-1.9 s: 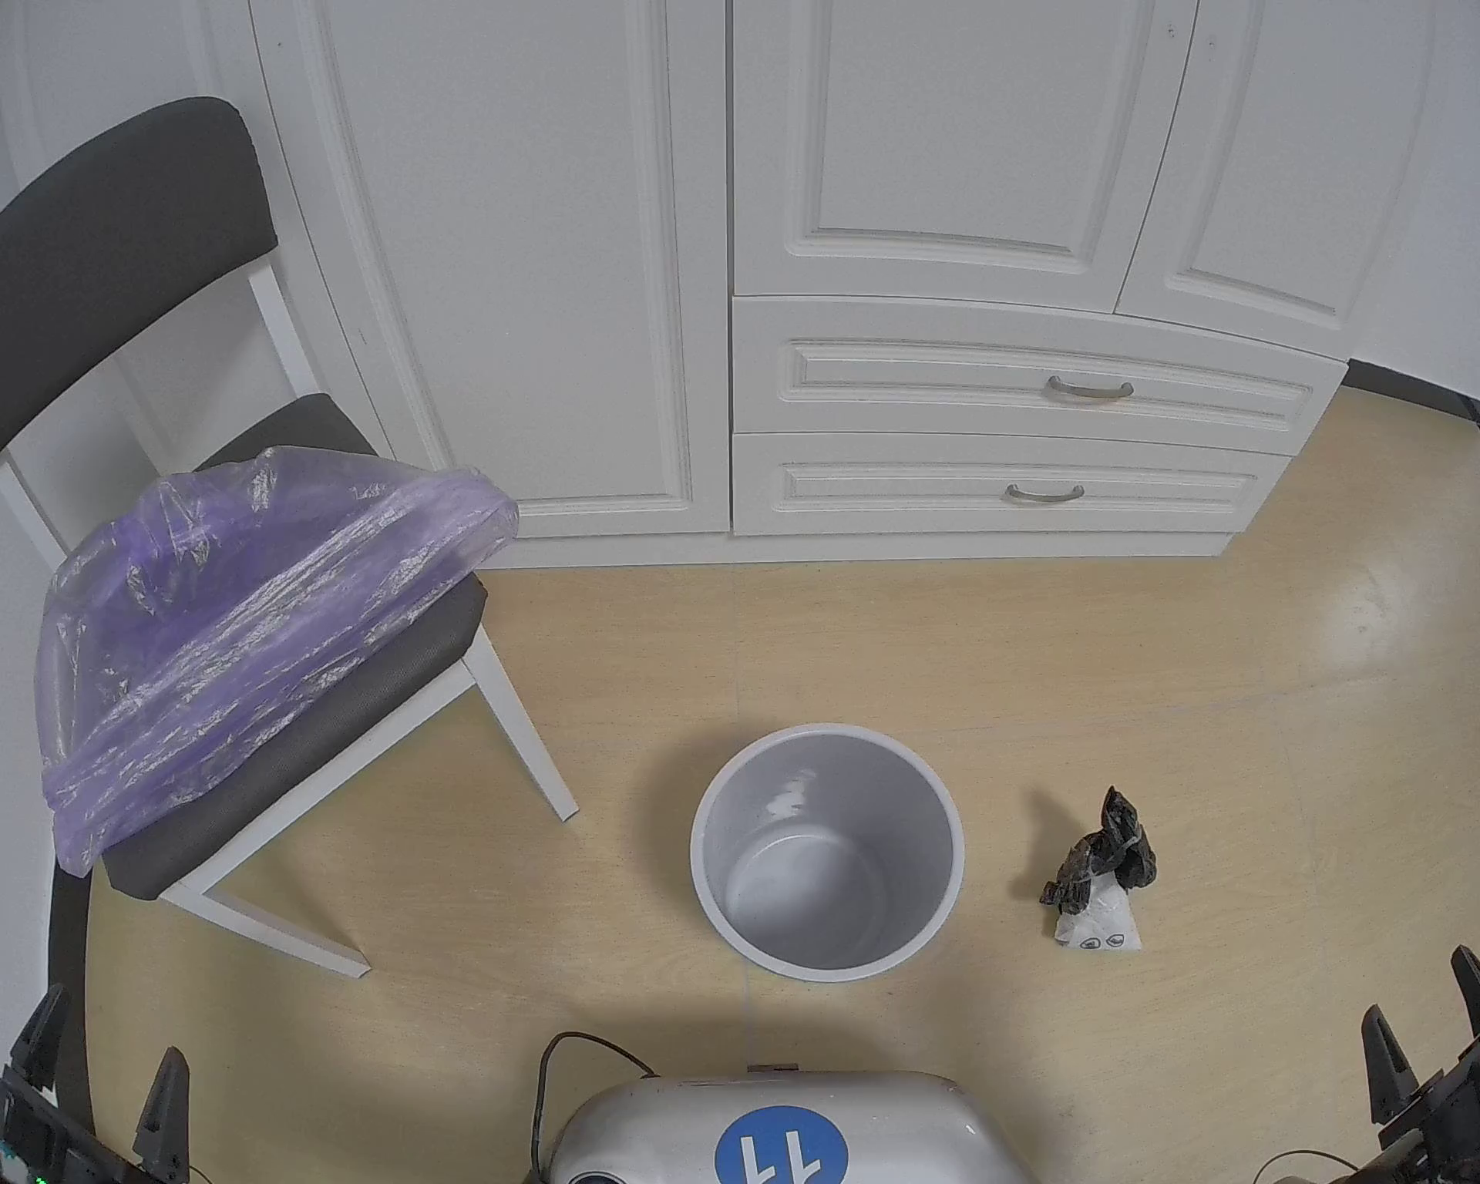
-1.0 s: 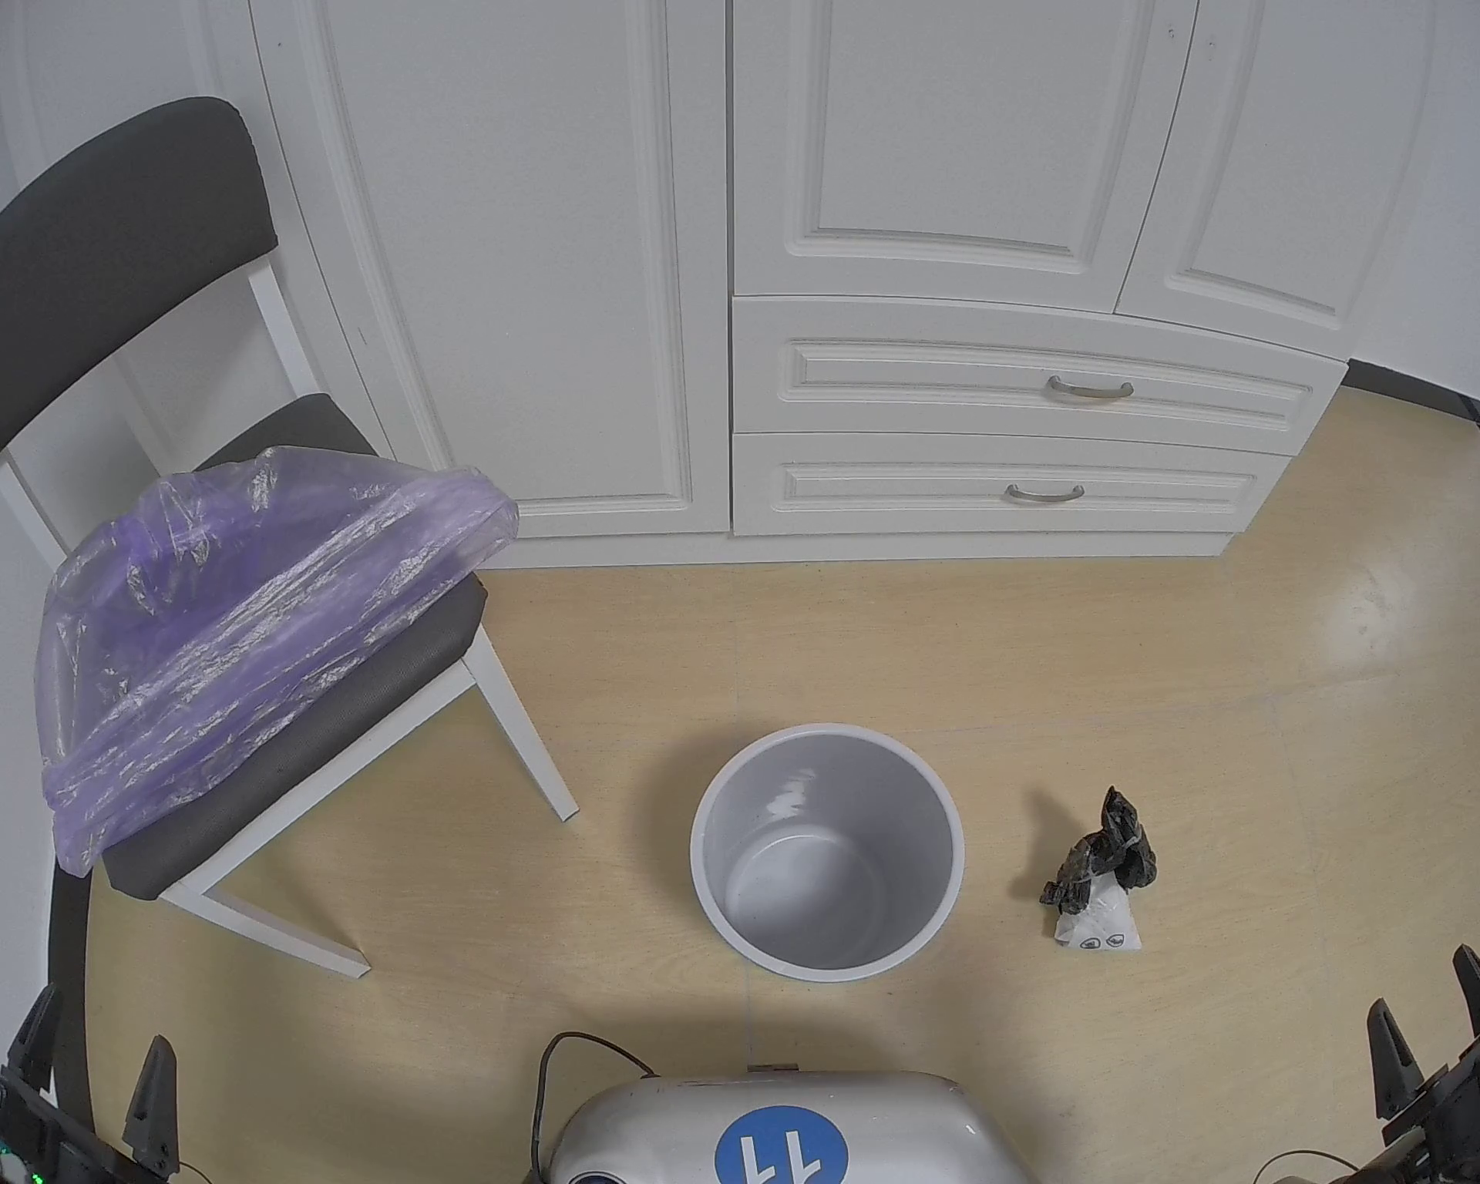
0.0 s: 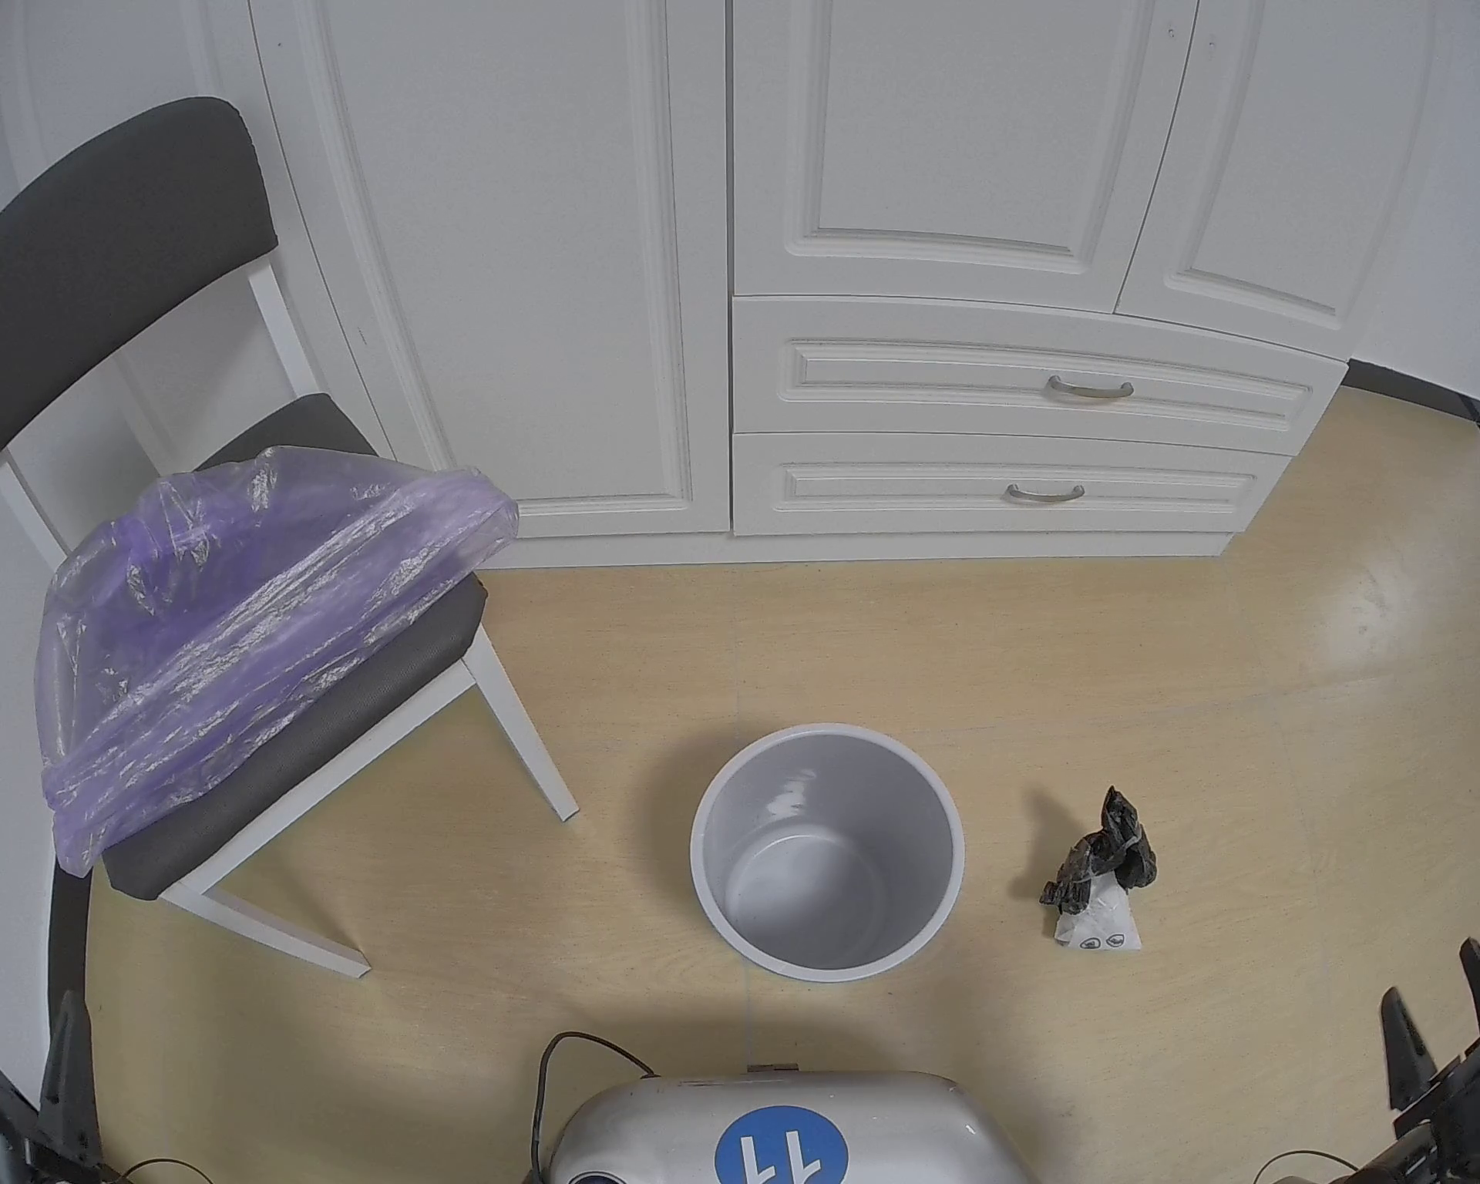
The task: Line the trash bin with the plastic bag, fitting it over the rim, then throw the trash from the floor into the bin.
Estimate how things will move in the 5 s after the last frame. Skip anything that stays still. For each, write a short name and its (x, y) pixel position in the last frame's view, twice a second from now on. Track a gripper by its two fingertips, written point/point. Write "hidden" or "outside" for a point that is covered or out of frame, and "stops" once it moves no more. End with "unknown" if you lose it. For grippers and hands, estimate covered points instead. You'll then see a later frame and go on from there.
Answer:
purple plastic bag: (245, 624) (245, 624) (245, 624) (245, 624) (245, 624) (245, 624) (245, 622) (246, 618) (248, 611) (250, 605) (260, 592)
robot's left gripper: outside/(79, 999) outside/(73, 933) (24, 704)/(133, 733) (11, 734)/(116, 780) outside/(83, 881) outside/(82, 865) (19, 818)/(106, 847) (9, 787)/(94, 799) (8, 774)/(91, 780) (33, 767)/(90, 765) (74, 757)/(79, 757)
robot's right gripper: (1391, 994)/(1465, 947) outside (1432, 684)/outside (1360, 705)/(1431, 704) (1331, 738)/(1406, 731) (1317, 748)/(1394, 741) (1327, 735)/(1403, 728) (1326, 739)/(1400, 728) stops

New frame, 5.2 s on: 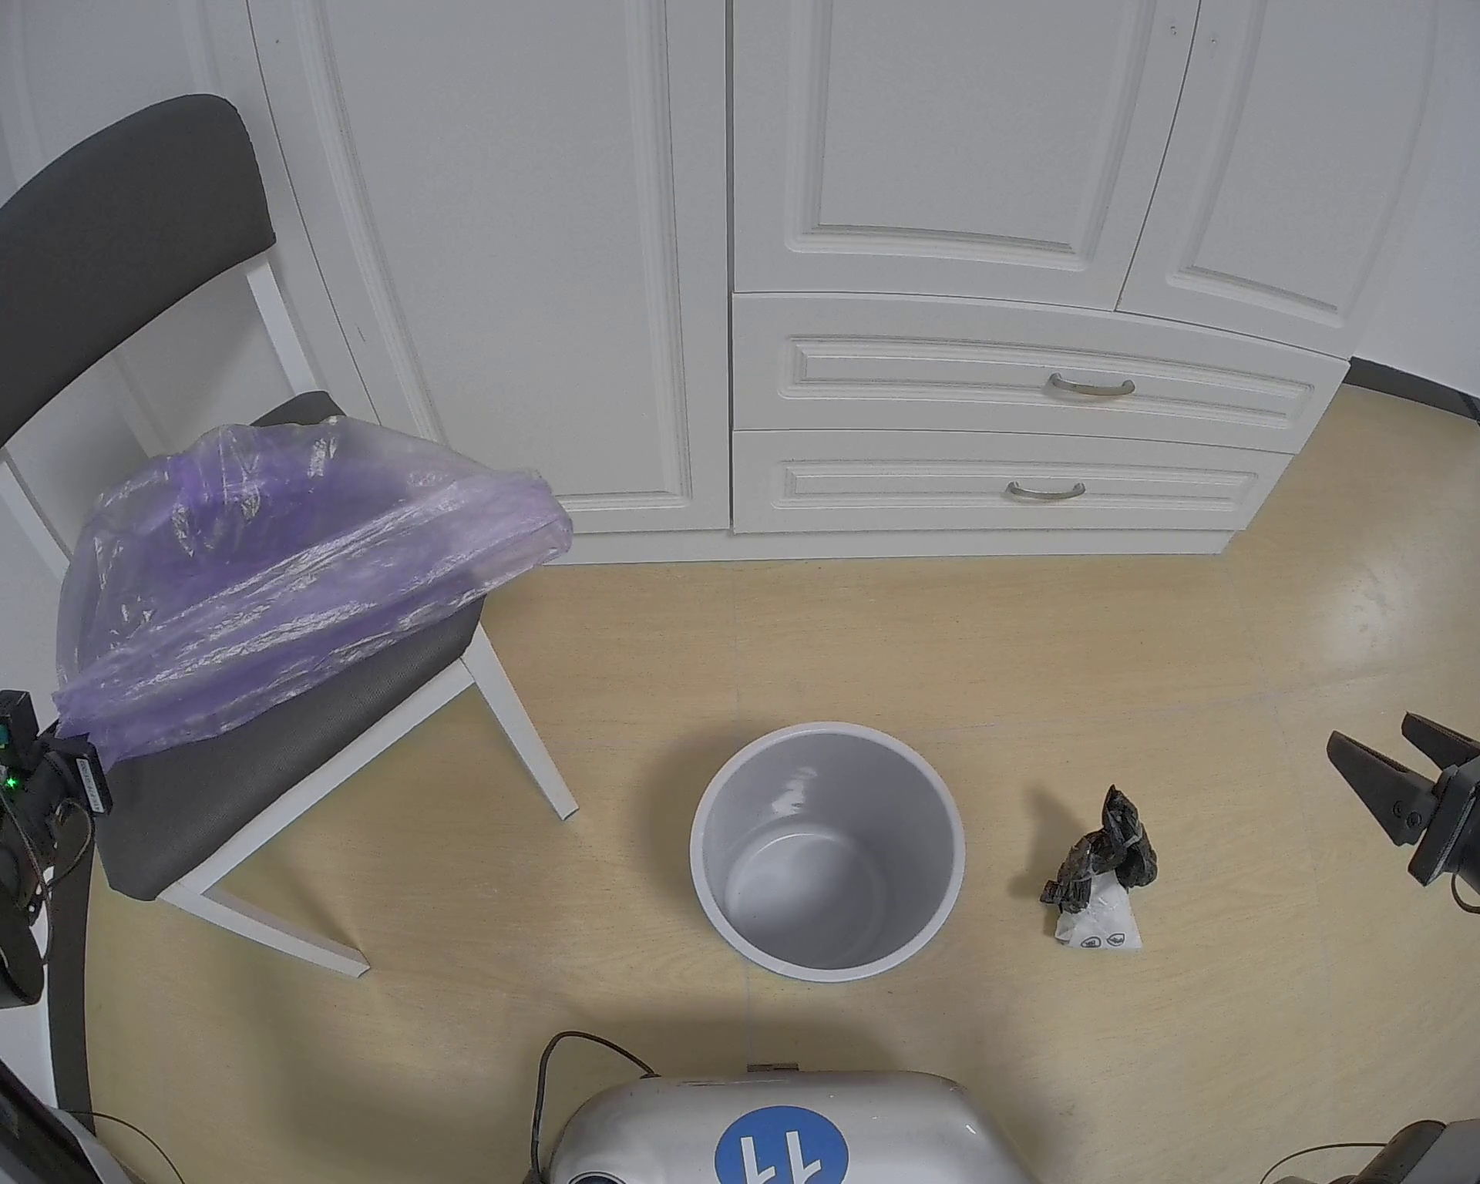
purple plastic bag: (280, 576) (359, 557) (438, 539) (531, 578) (556, 581) (611, 577) (696, 580) (753, 560) (777, 597) (736, 605) (737, 598)
robot's left gripper: (82, 719)/(87, 719) (203, 654)/(209, 656) (383, 561)/(390, 564) (506, 571)/(514, 573) (558, 567)/(567, 570) (598, 547)/(608, 551) (668, 516)/(680, 519) (736, 469)/(750, 471) (759, 509)/(774, 512) (789, 501)/(805, 504) (786, 486)/(802, 489)
robot's right gripper: (1337, 742)/(1407, 723) (1351, 729)/(1420, 709) (1363, 707)/(1431, 689) (1368, 677)/(1441, 671) (1374, 672)/(1446, 664) (1292, 757)/(1375, 734) (1182, 817)/(1274, 785) (1092, 877)/(1192, 851) (1098, 832)/(1197, 826) (1065, 883)/(1167, 866) (1012, 903)/(1113, 887)

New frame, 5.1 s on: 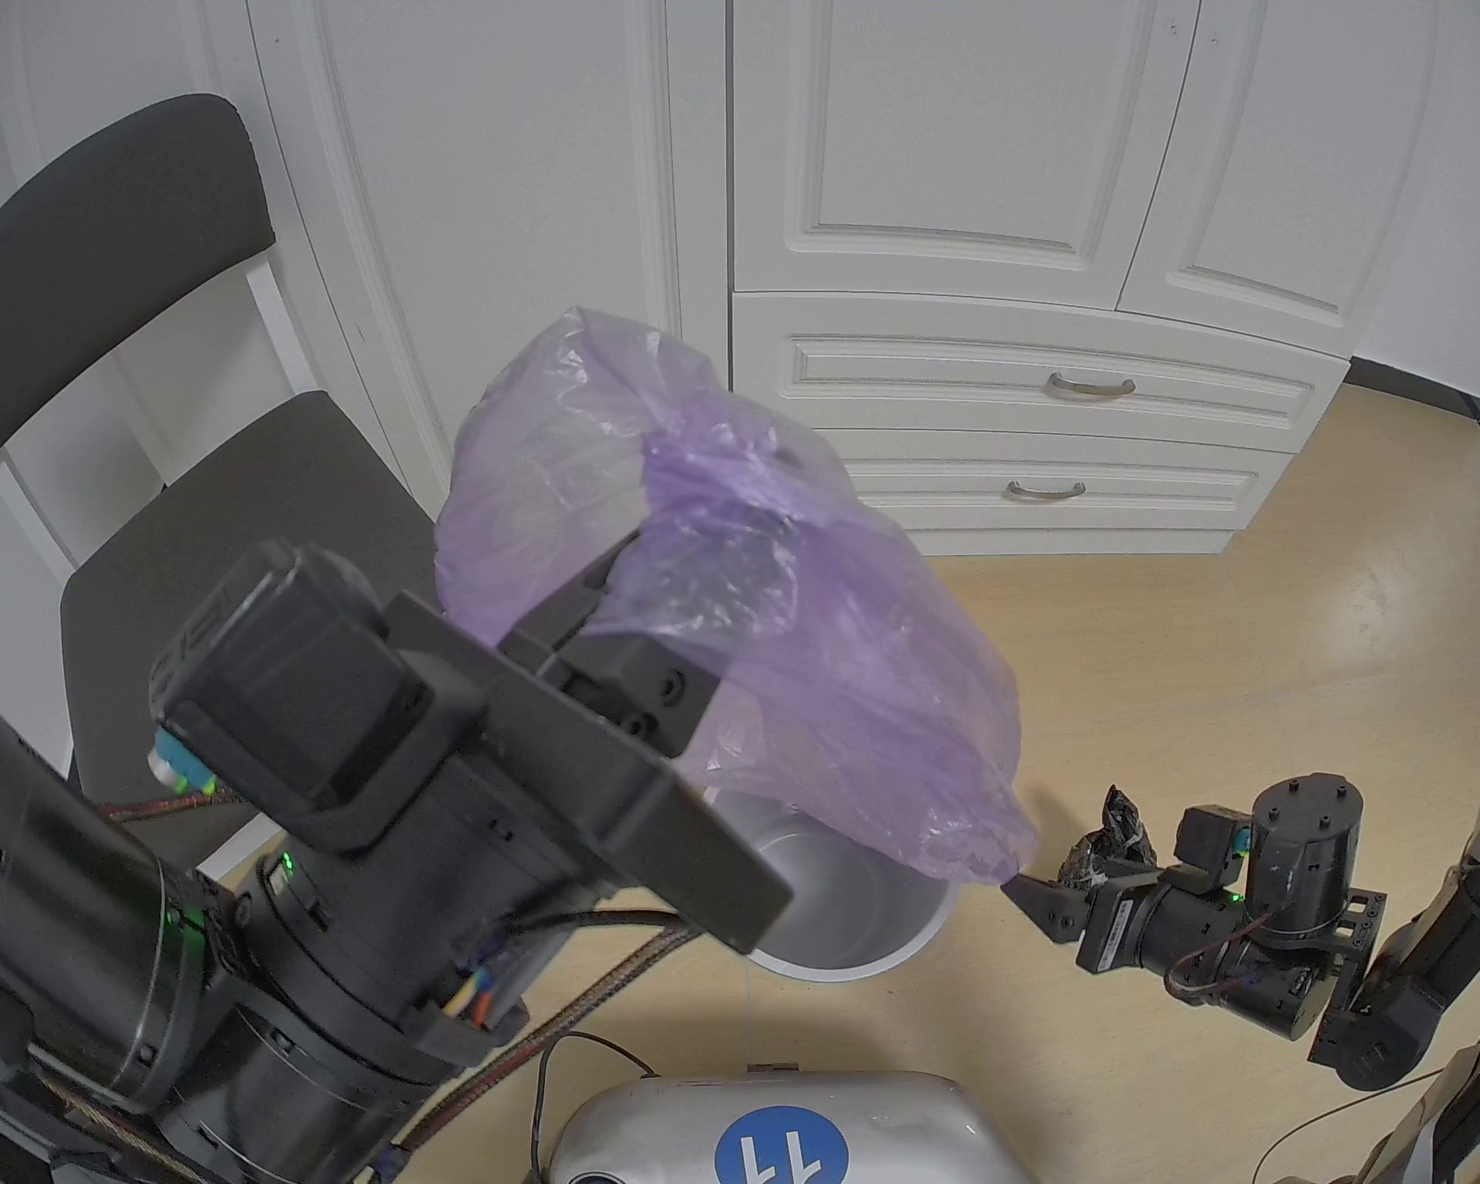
purple plastic bag: (738, 597) (747, 598) (752, 595) (742, 577) (745, 575) (770, 640) (816, 695) (870, 759) (911, 753) (909, 772) (900, 799)
robot's left gripper: (783, 485)/(799, 487) (779, 492)/(795, 495) (786, 485)/(803, 488) (778, 411)/(796, 411) (773, 390)/(791, 389) (770, 465)/(786, 465) (764, 585)/(777, 587) (743, 627)/(756, 630) (647, 635)/(658, 638) (594, 667)/(604, 670) (622, 695)/(631, 697)
robot's right gripper: (1010, 879)/(1109, 867) (1036, 848)/(1131, 840) (1019, 848)/(1110, 849) (997, 845)/(1071, 868) (1016, 833)/(1055, 846) (1054, 800)/(1058, 802) (1108, 741)/(1112, 742) (1147, 801)/(1151, 802) (1214, 729)/(1219, 729) (1199, 769)/(1204, 767) (1180, 799)/(1185, 796)

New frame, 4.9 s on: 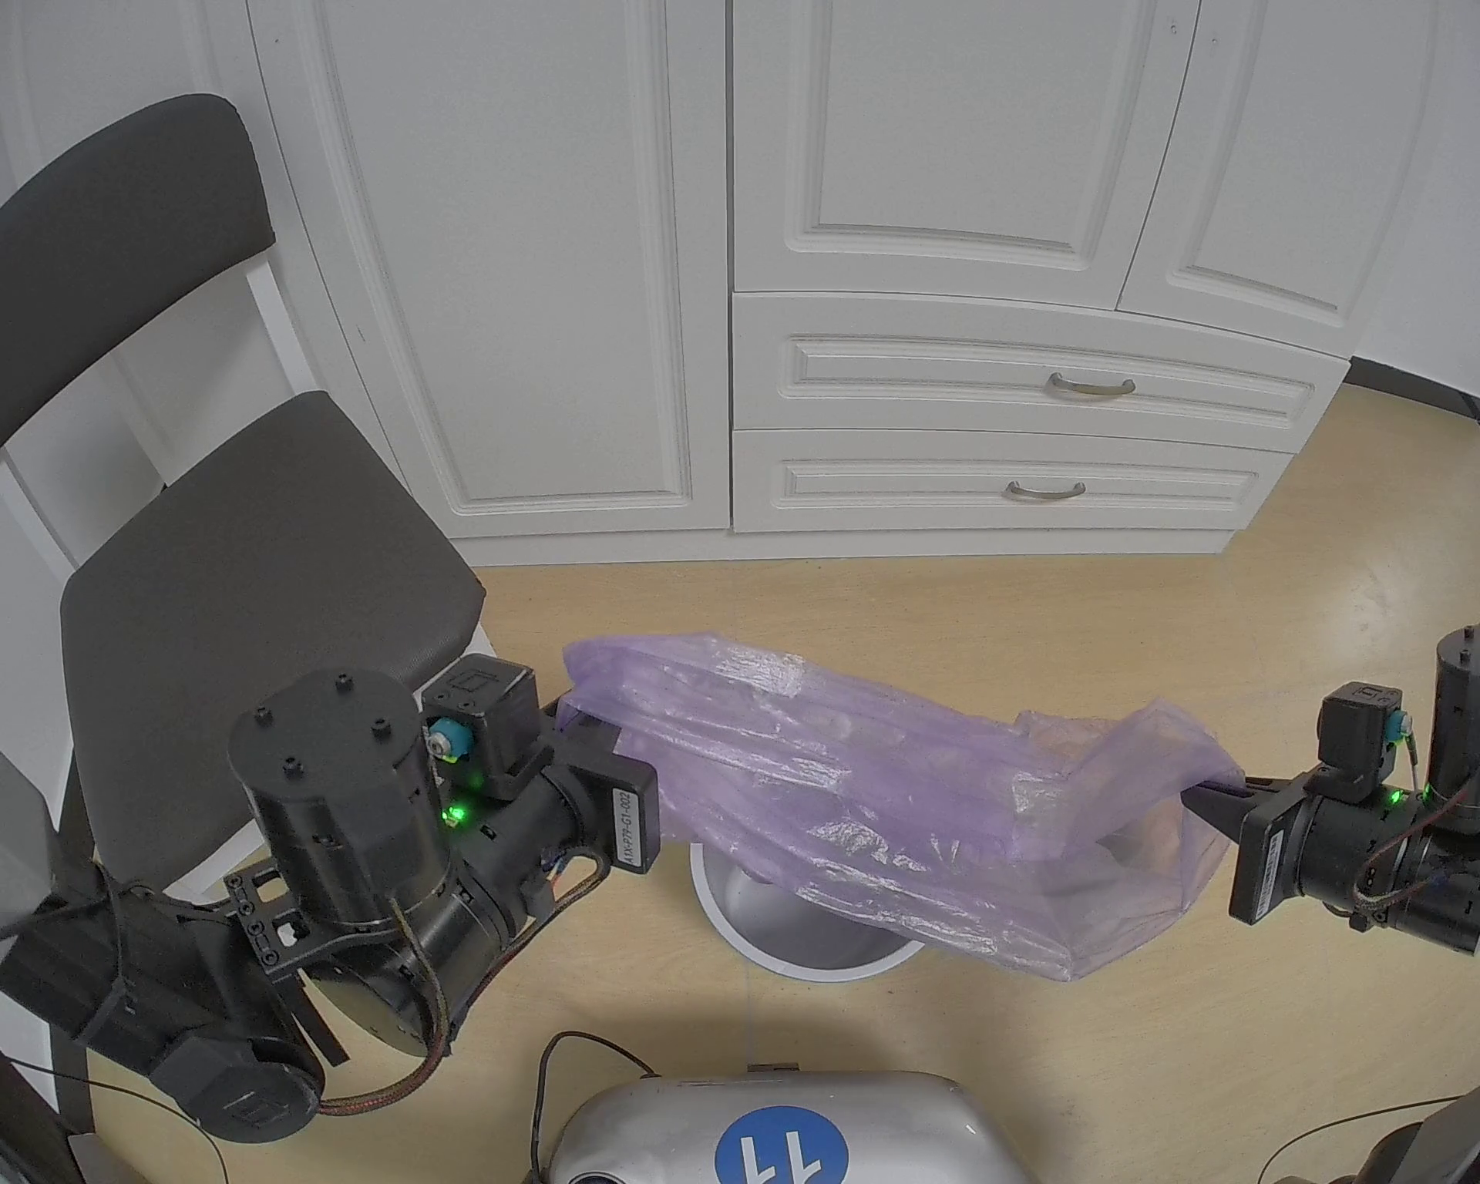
purple plastic bag: (900, 798) (902, 806) (904, 814) (911, 805) (918, 797) (928, 811) (936, 828) (927, 824) (909, 807) (892, 802) (877, 827)
robot's left gripper: (616, 690)/(626, 692) (625, 708)/(634, 710) (622, 730)/(630, 733) (590, 731)/(597, 734) (620, 736)/(628, 739) (660, 730)/(668, 733) (733, 742)/(741, 746) (751, 720)/(759, 723) (766, 693)/(775, 695) (778, 651)/(787, 651) (795, 727)/(802, 727)
robot's right gripper: (1188, 790)/(1193, 787) (1172, 812)/(1177, 810) (1209, 804)/(1214, 801) (1241, 799)/(1246, 796) (1251, 788)/(1256, 785) (1215, 812)/(1220, 809) (1175, 811)/(1180, 807) (1139, 800)/(1144, 797) (1100, 797)/(1106, 795) (1035, 774)/(1041, 773) (984, 803)/(990, 803)

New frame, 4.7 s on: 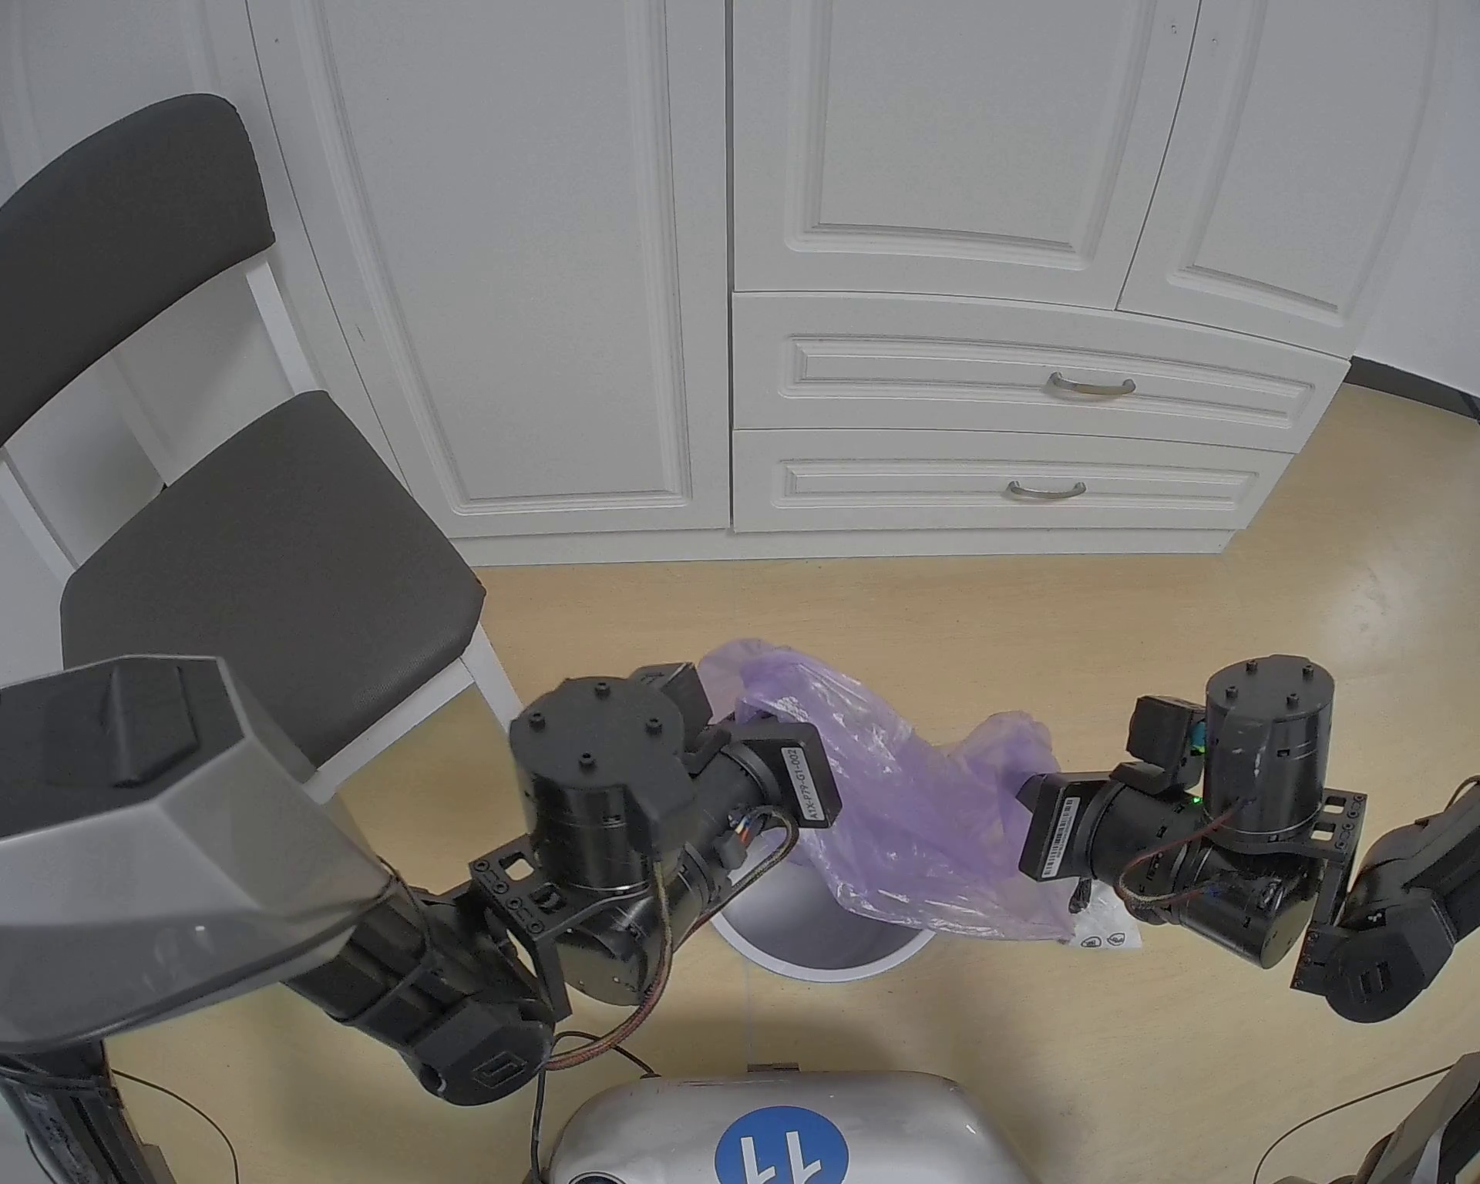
purple plastic bag: (886, 805) (872, 842) (853, 842) (837, 851) (822, 858) (799, 858) (820, 843) (845, 841) (853, 863) (856, 883) (853, 899)
robot's left gripper: (789, 696)/(798, 695) (776, 734)/(783, 733) (741, 745)/(747, 744) (711, 766)/(717, 764) (699, 773)/(705, 772) (678, 783)/(684, 782) (713, 769)/(719, 768) (795, 745)/(801, 744) (719, 791)/(724, 790) (631, 872)/(637, 873) (606, 910)/(612, 912)
robot's right gripper: (1009, 774)/(1015, 774) (960, 802)/(965, 803) (934, 813)/(939, 814) (889, 854)/(895, 855) (893, 841)/(898, 842) (832, 843)/(837, 845) (860, 809)/(863, 811) (997, 753)/(1002, 754) (1060, 780)/(1065, 780) (1095, 871)/(1099, 868) (1121, 899)/(1125, 895)

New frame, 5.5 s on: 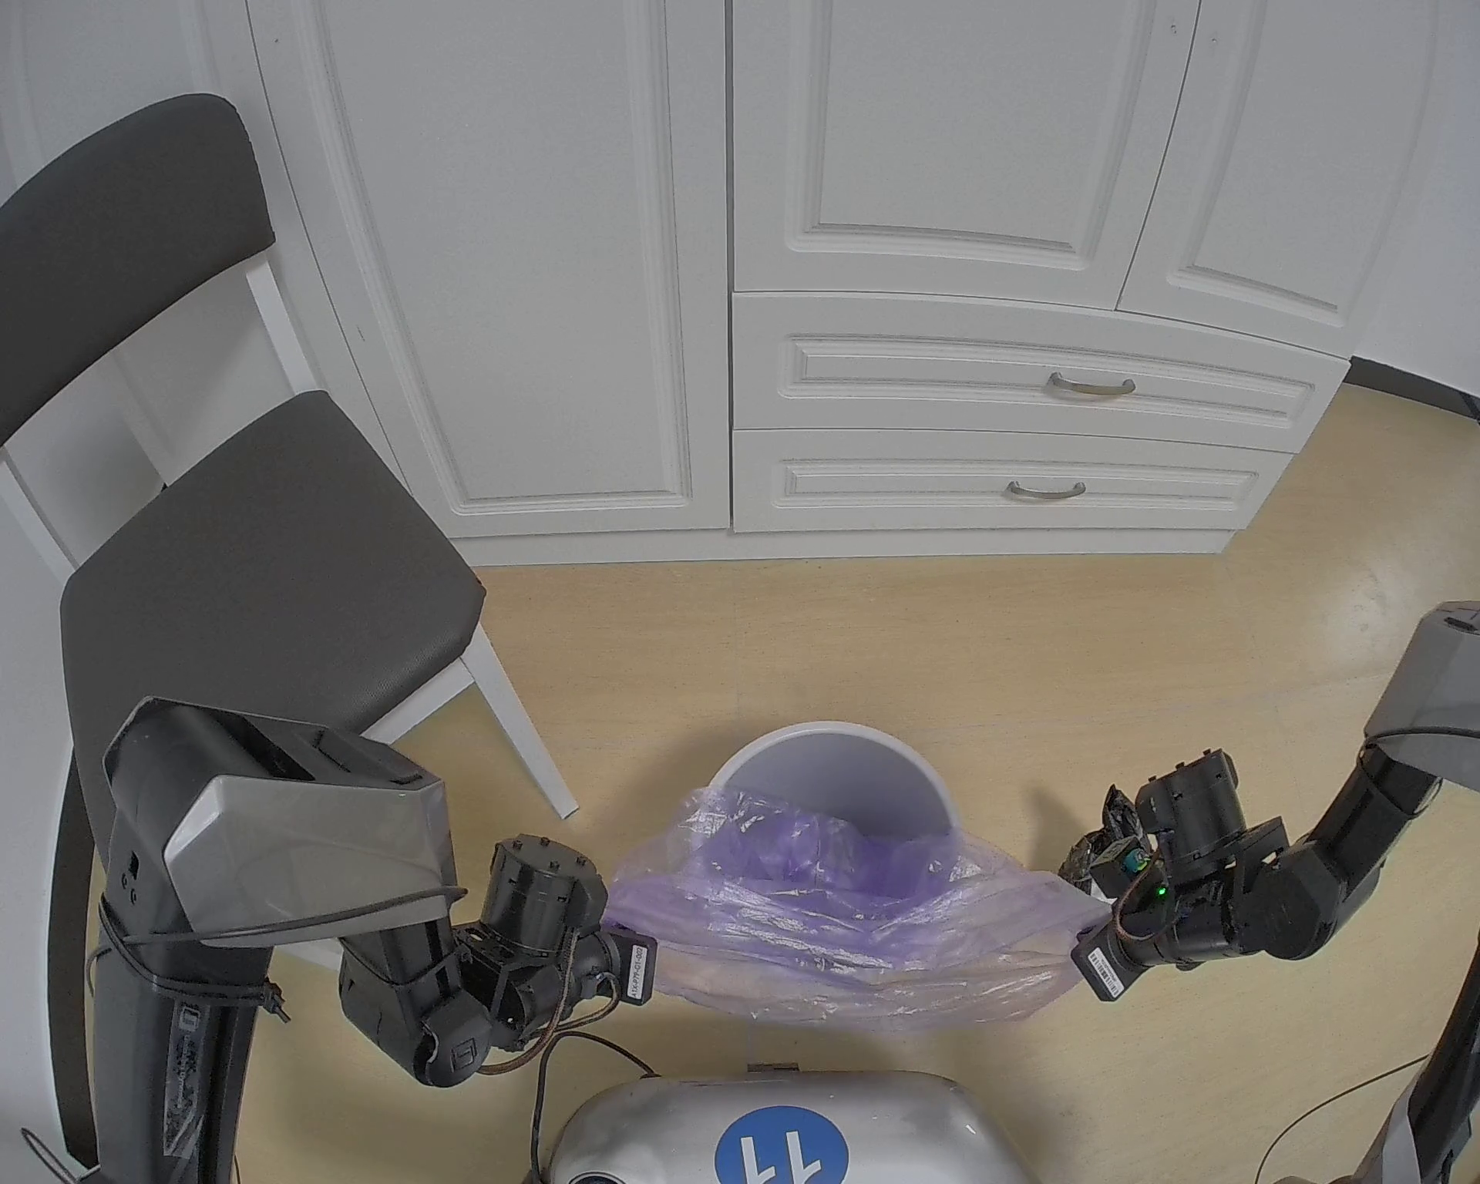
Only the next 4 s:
purple plastic bag: (849, 916) (841, 924) (833, 933) (829, 927) (825, 918) (826, 913) (821, 904) (811, 900) (804, 898)
robot's left gripper: (625, 932)/(631, 934) (648, 875)/(654, 877) (622, 914)/(628, 916) (616, 922)/(622, 923) (596, 905)/(602, 907) (620, 881)/(626, 882) (648, 828)/(654, 829) stops
robot's right gripper: (1086, 936)/(1090, 932) (1035, 925)/(1040, 922) (1046, 963)/(1050, 960) (1053, 982)/(1057, 978) (1058, 977)/(1062, 973) (1032, 1002)/(1110, 924) (948, 936)/(1031, 842) (873, 966)/(954, 876) (855, 977)/(929, 897)

